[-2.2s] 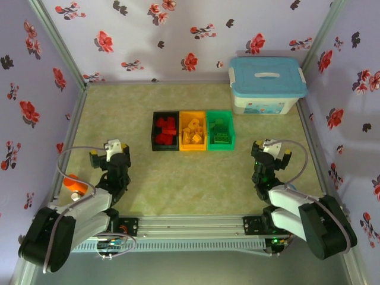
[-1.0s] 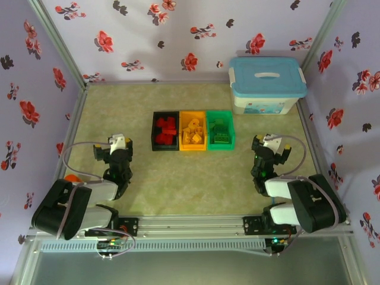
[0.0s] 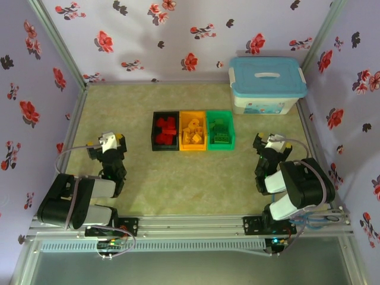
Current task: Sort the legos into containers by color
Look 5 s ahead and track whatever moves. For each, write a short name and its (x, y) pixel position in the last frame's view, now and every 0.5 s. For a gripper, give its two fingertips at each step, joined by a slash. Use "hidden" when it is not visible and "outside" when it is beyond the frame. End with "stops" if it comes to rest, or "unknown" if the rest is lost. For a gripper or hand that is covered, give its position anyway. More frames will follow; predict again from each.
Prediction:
robot's left gripper: (93, 141)/(115, 135) (97, 141)/(119, 136) (107, 137)/(129, 137) (102, 131)/(123, 129) stops
robot's right gripper: (265, 134)/(286, 142) (257, 134)/(278, 139) (264, 125)/(284, 131) (259, 129)/(279, 134) stops

